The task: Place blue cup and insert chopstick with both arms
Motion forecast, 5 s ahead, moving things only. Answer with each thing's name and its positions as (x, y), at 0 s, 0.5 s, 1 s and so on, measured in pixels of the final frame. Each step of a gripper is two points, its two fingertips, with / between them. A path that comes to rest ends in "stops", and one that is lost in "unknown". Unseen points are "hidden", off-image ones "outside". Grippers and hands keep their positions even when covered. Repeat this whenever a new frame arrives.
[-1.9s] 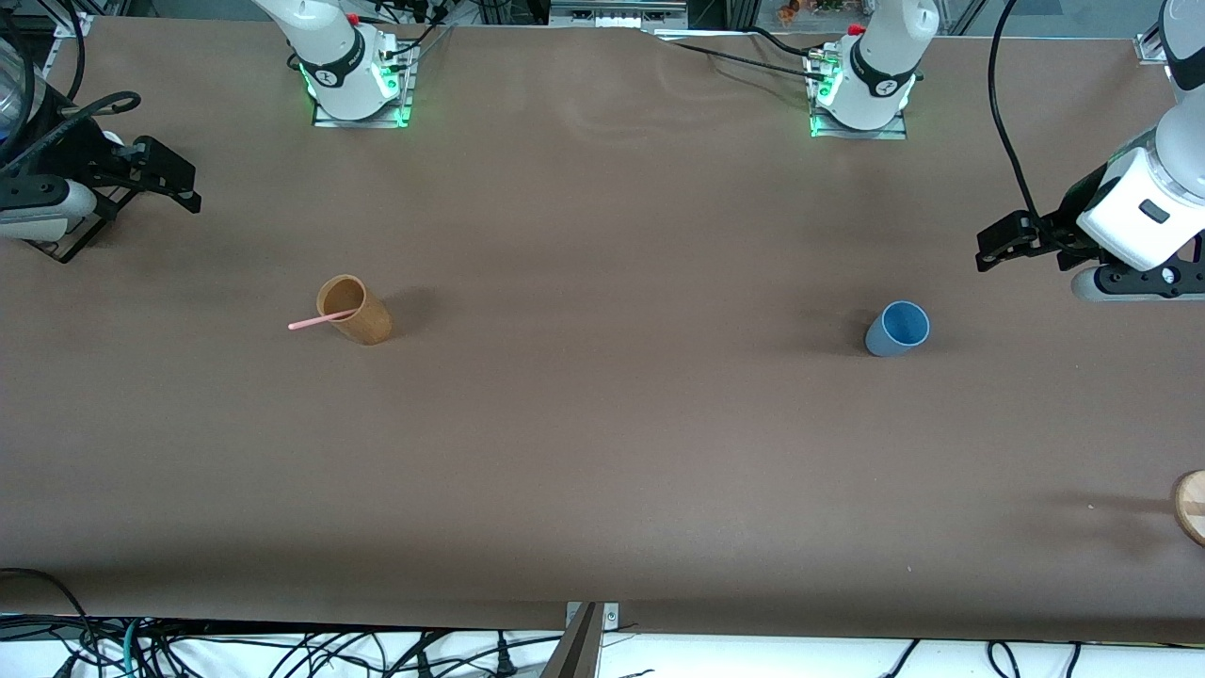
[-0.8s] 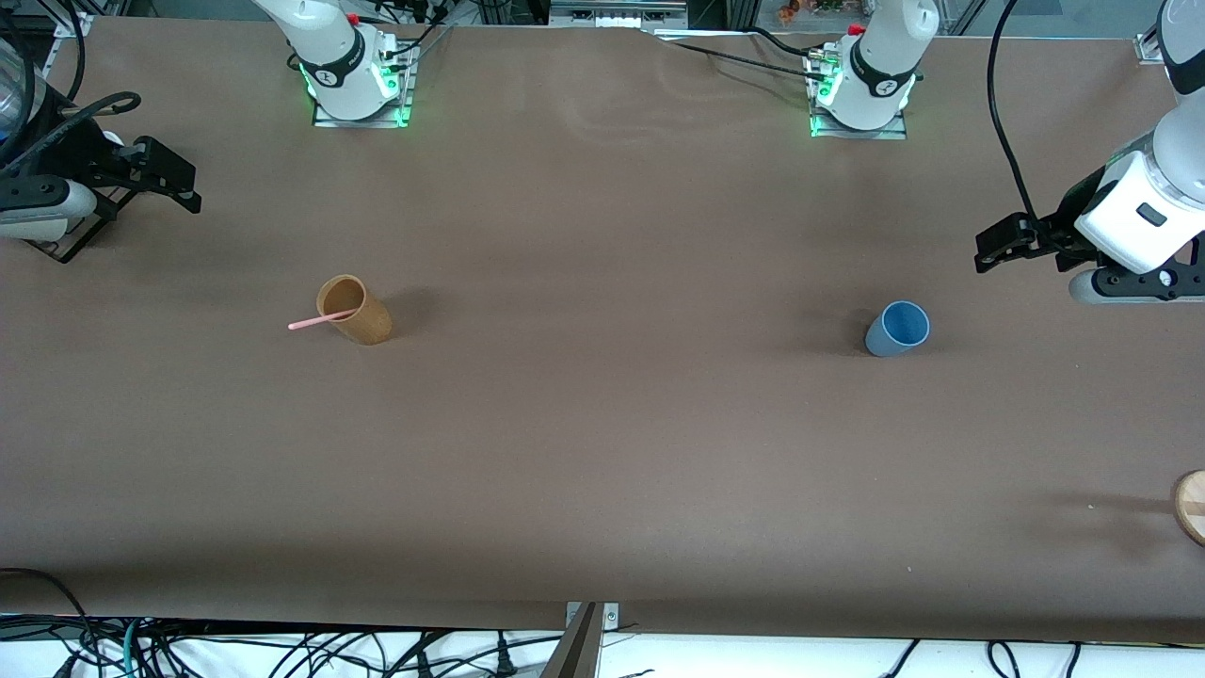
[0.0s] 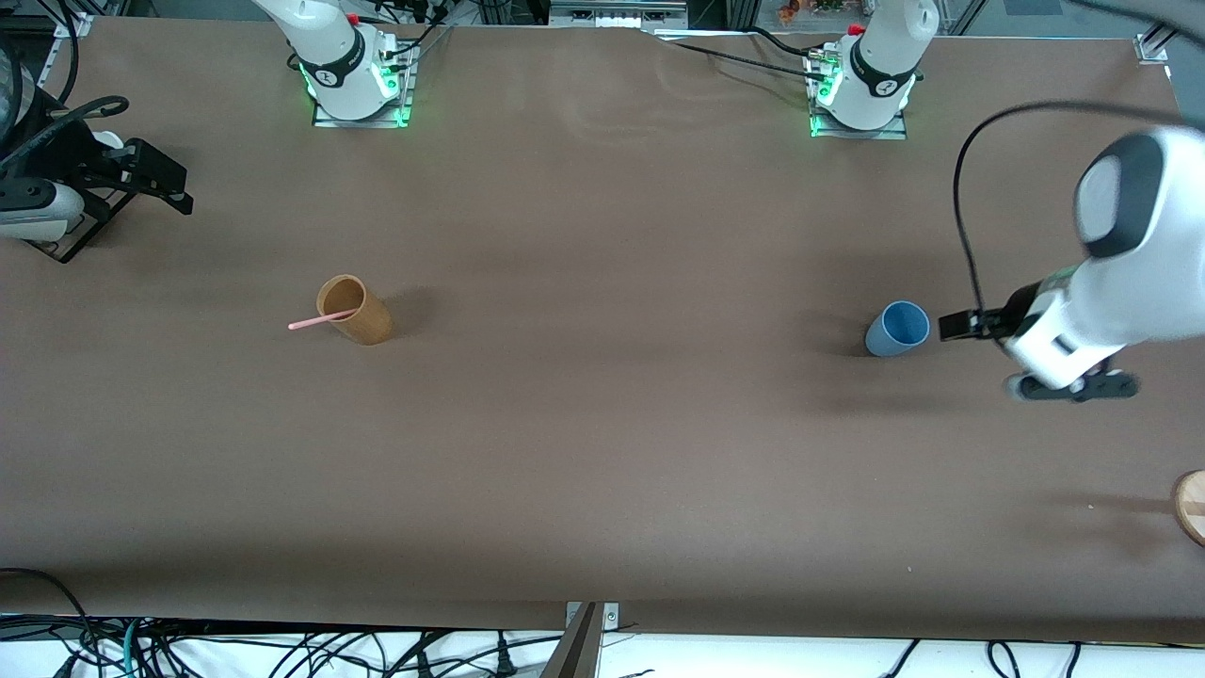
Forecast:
blue cup: (898, 330) (898, 330) (898, 330) (898, 330) (898, 330) (898, 330) (884, 326) (754, 323) (622, 314) (582, 311) (580, 309)
robot's left gripper: (942, 334)/(1006, 333) (929, 349)/(986, 354) (921, 331)/(974, 339) (913, 322)/(965, 331) (904, 322)/(954, 330) (907, 323)/(929, 326) (905, 328)/(908, 329) (772, 325)/(775, 325) (630, 309)/(633, 309) (600, 303)/(603, 303) (581, 313)/(610, 309)
robot's right gripper: (110, 214)/(186, 209) (110, 214)/(187, 209) (111, 215)/(187, 209) (122, 231)/(197, 225) (109, 228)/(187, 221) (146, 255)/(219, 248) (237, 325)/(300, 319) (280, 317)/(336, 315) (286, 312)/(337, 311) (293, 316)/(336, 315) (301, 318)/(331, 317)

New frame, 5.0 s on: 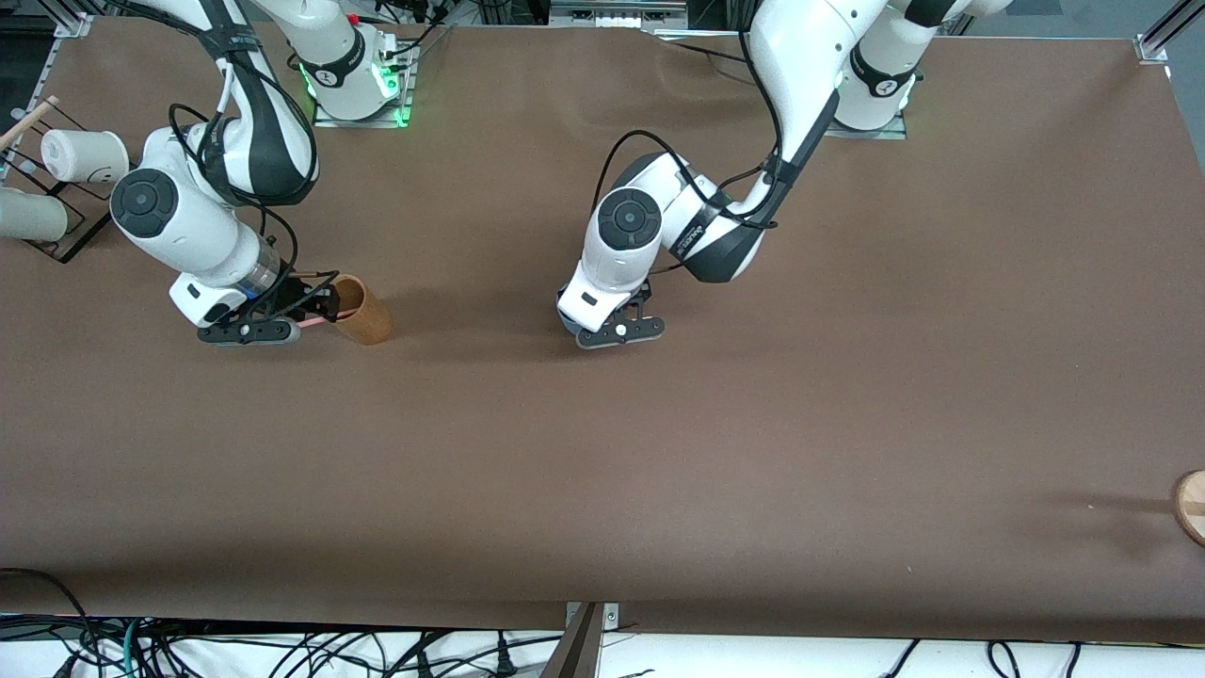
pink chopstick: (326, 318) (322, 316) (313, 316) (305, 292) hidden hidden hidden hidden hidden (572, 322) (572, 322)
robot's left gripper: (581, 313)/(611, 309) (616, 325)/(674, 321) (821, 352)/(885, 350) (951, 305)/(1021, 304) (989, 278)/(1058, 274) (994, 255)/(1065, 253) stops
robot's right gripper: (301, 318)/(331, 317) (314, 319)/(322, 319) (306, 323)/(311, 323) (289, 298)/(295, 298) (413, 295)/(419, 296) (517, 297)/(522, 298) (544, 298)/(549, 300) (551, 305)/(556, 307) (544, 305)/(570, 313) (487, 306)/(547, 324) (305, 327)/(373, 335)

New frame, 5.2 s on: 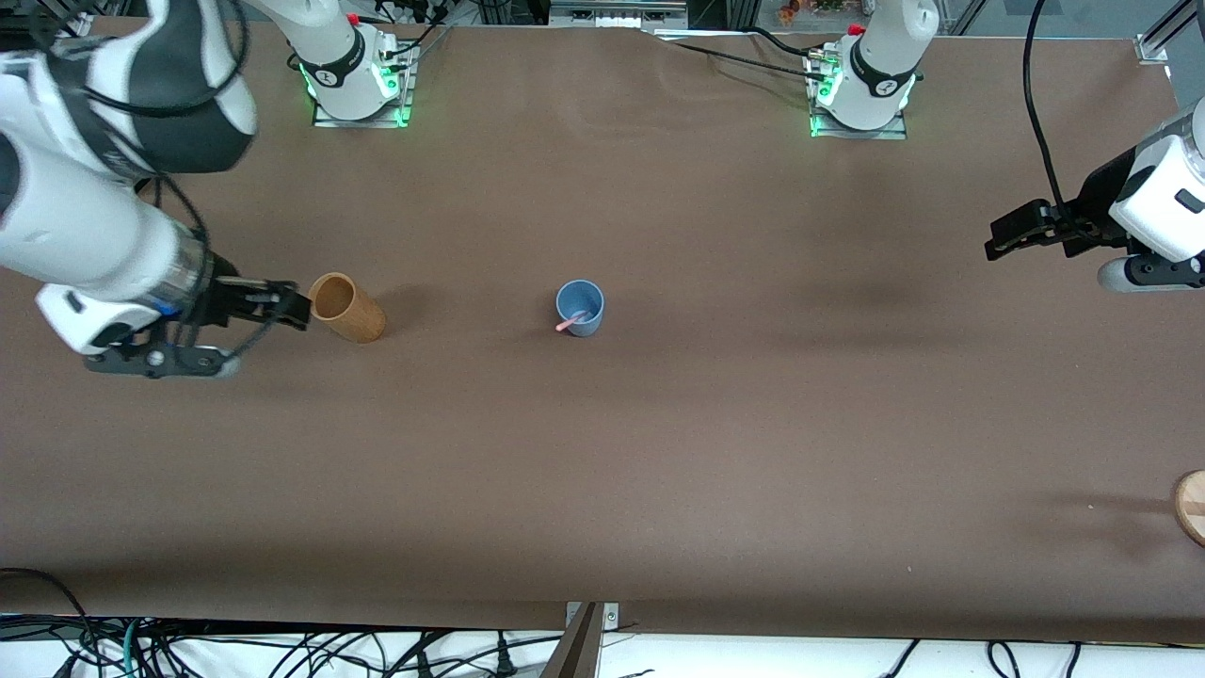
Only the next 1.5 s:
robot's right gripper: (232, 320)/(303, 324) (172, 267)/(243, 267) (162, 238)/(232, 236) (139, 254)/(213, 252)

